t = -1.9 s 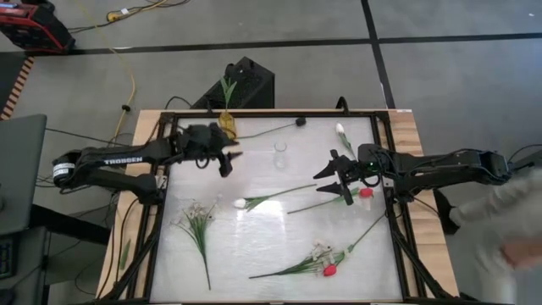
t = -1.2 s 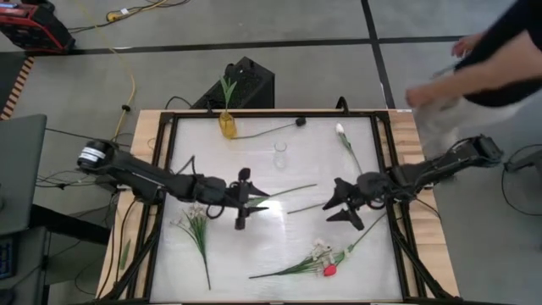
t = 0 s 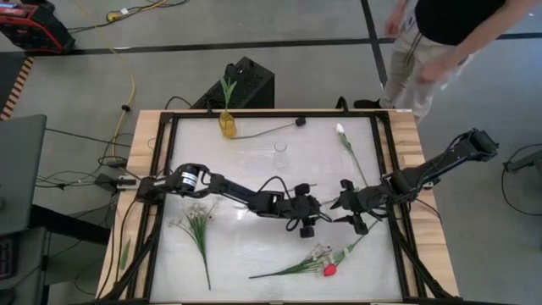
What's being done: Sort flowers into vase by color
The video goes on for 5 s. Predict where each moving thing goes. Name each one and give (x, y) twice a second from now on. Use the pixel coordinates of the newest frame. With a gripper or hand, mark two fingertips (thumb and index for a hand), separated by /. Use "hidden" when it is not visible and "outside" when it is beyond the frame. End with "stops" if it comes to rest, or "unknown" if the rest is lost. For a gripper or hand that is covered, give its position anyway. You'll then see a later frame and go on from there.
red tulip: (337, 200) (337, 200) (337, 200) (336, 197) (330, 187) (317, 167) (317, 173) (315, 181) stops
hand on the left: (393, 32)/(388, 36) (398, 40)/(392, 44) (394, 46)/(389, 50) (376, 31)/(371, 36) (362, 8)/(357, 13) outside outside outside outside outside outside
hand on the right: (421, 75)/(423, 81) (433, 97)/(434, 104) (437, 106)/(438, 113) (404, 70)/(405, 77) (368, 36)/(370, 43) (342, 48)/(346, 54) (257, 10)/(261, 15) outside outside outside outside
robot's left gripper: (322, 206)/(323, 215) (322, 198)/(324, 207) (315, 201)/(317, 209) (314, 205)/(314, 206) (310, 192)/(310, 192) (291, 179)/(291, 179) (287, 189)/(287, 189) (287, 196)/(287, 196) (287, 198)/(287, 198) (287, 198)/(287, 198) (286, 197)/(286, 203)
robot's right gripper: (334, 221)/(331, 208) (334, 220)/(331, 208) (332, 219)/(330, 207) (332, 219)/(330, 207) (332, 227)/(329, 215) (333, 232)/(328, 220) (303, 216)/(301, 203) (299, 206)/(296, 193) (299, 204)/(296, 190) (298, 202)/(297, 191) (296, 195)/(296, 195)

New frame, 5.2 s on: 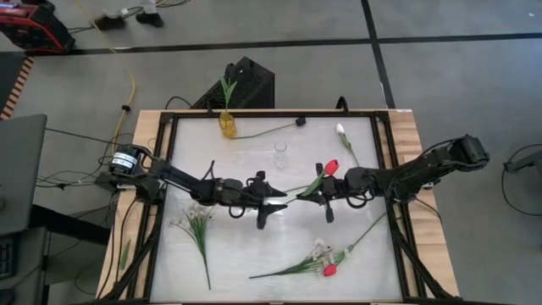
red tulip: (313, 185) (309, 186) (308, 185) (307, 183) (306, 182) (299, 164) (269, 112) (245, 89) (234, 84) stops
robot's left gripper: (287, 196)/(288, 206) (292, 196)/(293, 208) (292, 194)/(292, 205) (291, 196)/(291, 206) (291, 199)/(291, 200) (289, 177)/(289, 177) (257, 117)/(257, 117) (239, 106)/(239, 106) (231, 99)/(231, 99) (228, 96)/(228, 96) (233, 98)/(233, 98)
robot's right gripper: (297, 196)/(297, 196) (295, 196)/(295, 196) (295, 195)/(295, 194) (294, 192)/(294, 191) (295, 195)/(294, 192) (301, 203)/(299, 191) (305, 210)/(302, 198) stops

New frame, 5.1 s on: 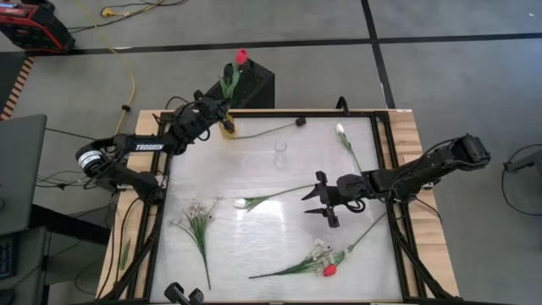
red tulip: (234, 83) (234, 84) (234, 88) (232, 94) stops
robot's left gripper: (233, 98)/(233, 98) (233, 100)/(233, 100) (233, 101)/(235, 103) (228, 99)/(232, 103) (227, 113)/(231, 117) (246, 146)/(248, 151) (258, 180)/(259, 186) (278, 209)/(278, 215) (289, 215)/(289, 221) (289, 210)/(289, 216) (289, 208)/(289, 214)
robot's right gripper: (305, 211)/(302, 199) (306, 211)/(303, 199) (306, 211)/(303, 199) (305, 211)/(303, 199) (305, 211)/(303, 199) (304, 211)/(302, 199) (305, 219)/(302, 207) (327, 245)/(323, 233) (357, 249)/(351, 238) (360, 244)/(354, 233) (364, 246)/(362, 241)

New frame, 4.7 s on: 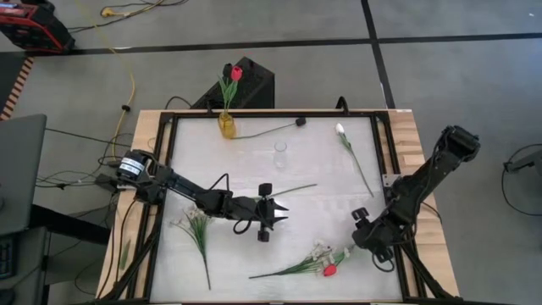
red tulip: (349, 249) (353, 257) (345, 259) (338, 257) (335, 250) (331, 238) (327, 227) (296, 207) (287, 202) (277, 194) (243, 159)
white flower bunch: (301, 264) (301, 264) (301, 264) (301, 264) (299, 262) (297, 259) (295, 256) stops
robot's left gripper: (289, 210)/(288, 216) (288, 207)/(288, 213) (289, 207)/(289, 213) (288, 209)/(288, 215) (287, 212)/(287, 218) (283, 212)/(283, 218) (279, 211)/(278, 218) (287, 206)/(287, 213) (289, 198)/(289, 205) (288, 195)/(288, 195) (255, 155)/(255, 155)
robot's right gripper: (363, 247)/(357, 236) (364, 247)/(364, 246) (349, 255)/(349, 255) (347, 244)/(344, 239) (350, 244)/(344, 236) (350, 243)/(350, 242) (341, 236)/(341, 236) (298, 208)/(297, 208) (286, 203)/(286, 203) (286, 203)/(286, 198) (289, 206)/(287, 194)

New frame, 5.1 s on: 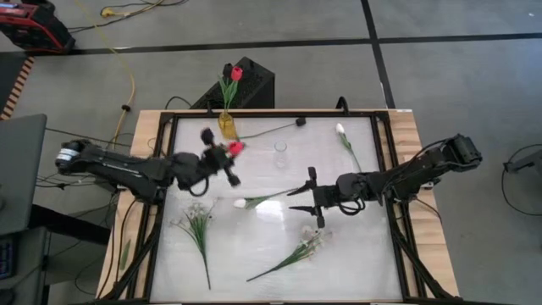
red tulip: (235, 151) (218, 114) (213, 98) (215, 97) (219, 101) (222, 114) stops
robot's left gripper: (246, 144)/(246, 144) (219, 104)/(219, 104) (216, 100)/(216, 100) (218, 99)/(218, 99) (220, 108)/(220, 108) (216, 109)/(222, 114) (215, 120)/(222, 128) (216, 144)/(222, 151) (229, 169)/(234, 179) (238, 182)/(241, 193) (263, 168)/(267, 179)
robot's right gripper: (289, 206)/(287, 193) (289, 199)/(288, 187) (288, 196)/(288, 184) (289, 197)/(288, 186) (288, 197)/(288, 185) (288, 197)/(288, 186) (293, 193)/(293, 181) (301, 191)/(301, 179) (302, 192)/(302, 180) (303, 192)/(302, 180) (302, 183)/(302, 172)

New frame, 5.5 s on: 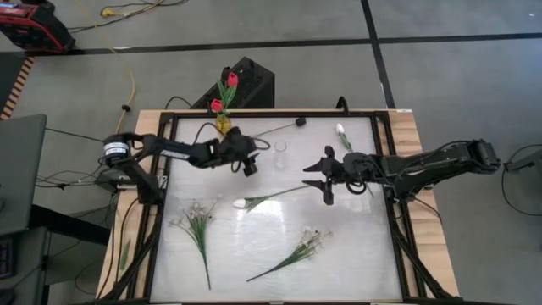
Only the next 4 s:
black flower with bare stem: (274, 130) (274, 130) (274, 130) (274, 130) (274, 130) (274, 130) (274, 136) (288, 131) (302, 126)
robot's left gripper: (255, 144)/(259, 153) (260, 134)/(264, 143) (257, 133)/(261, 142) (258, 129)/(262, 138) (256, 132)/(260, 140) (255, 139)/(256, 143) (260, 142)/(260, 142) (273, 132)/(273, 132) (277, 136)/(277, 136)
robot's right gripper: (303, 181)/(304, 171) (304, 177)/(306, 166) (304, 177)/(306, 166) (303, 177)/(304, 168) (303, 180)/(304, 171) (304, 182)/(304, 173) (304, 190)/(304, 181) (305, 192)/(304, 184) (305, 194)/(305, 186)

